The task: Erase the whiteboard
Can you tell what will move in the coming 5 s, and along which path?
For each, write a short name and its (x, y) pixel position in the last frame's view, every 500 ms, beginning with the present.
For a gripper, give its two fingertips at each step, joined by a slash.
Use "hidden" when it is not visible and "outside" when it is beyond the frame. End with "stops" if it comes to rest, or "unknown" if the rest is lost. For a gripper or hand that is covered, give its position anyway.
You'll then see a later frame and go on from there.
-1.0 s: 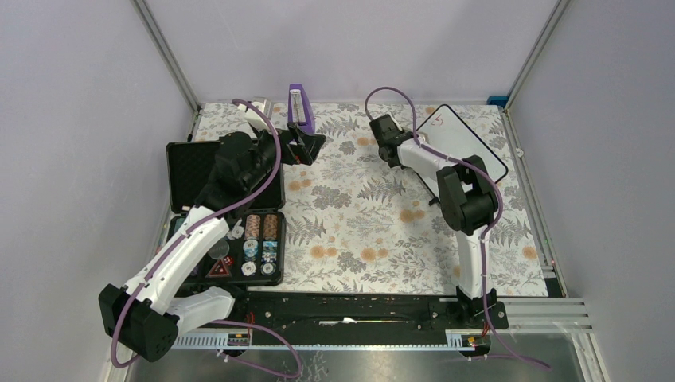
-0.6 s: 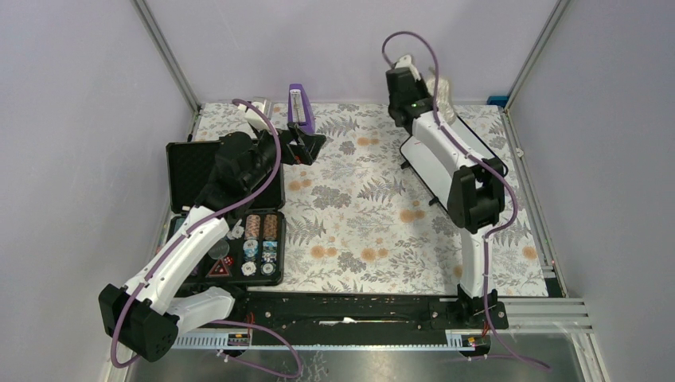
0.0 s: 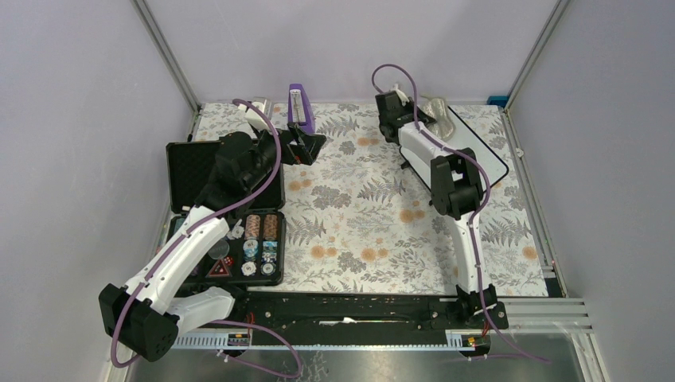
silvery beige sponge pad: (439, 118) (423, 125) (438, 97) (433, 122) (408, 140) (420, 121) (424, 129) (412, 135) (432, 119) (430, 147) (427, 164)
robot's right gripper: (434, 121)/(434, 121) (403, 145)/(403, 145) (438, 94)/(438, 94) (433, 124)/(433, 124) (403, 154)/(403, 154) (422, 112)/(422, 112) (419, 132)/(419, 132) (394, 148)/(394, 148) (449, 121)/(449, 121) (416, 163)/(416, 163) (423, 158)/(423, 158)

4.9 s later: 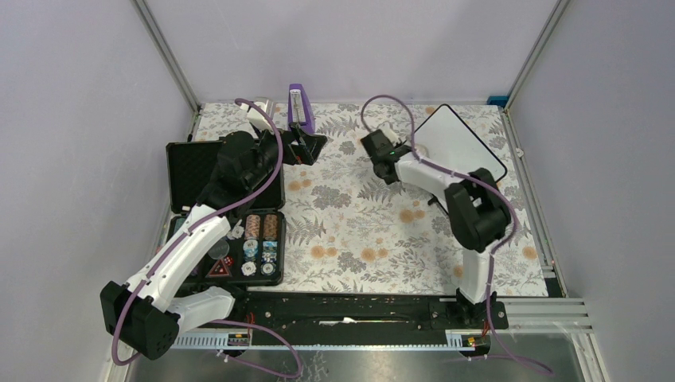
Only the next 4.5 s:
silvery beige sponge pad: (421, 166) (448, 157) (418, 189) (486, 153) (474, 181) (422, 221) (376, 231) (365, 256) stops
robot's left gripper: (298, 133)/(325, 137) (298, 133)/(325, 137) (298, 133)/(325, 137) (299, 133)/(326, 137) (300, 134)/(327, 138) (301, 134)/(327, 138) (299, 133)/(326, 138) (294, 135)/(323, 139) (285, 143)/(318, 147) (196, 125)/(232, 127)
robot's right gripper: (414, 166)/(414, 166) (445, 164)/(445, 164) (408, 184)/(408, 184) (474, 158)/(474, 158) (471, 187)/(471, 187) (413, 213)/(413, 213) (370, 225)/(370, 225) (341, 266)/(358, 256) (373, 212)/(404, 198) (439, 153)/(480, 143)

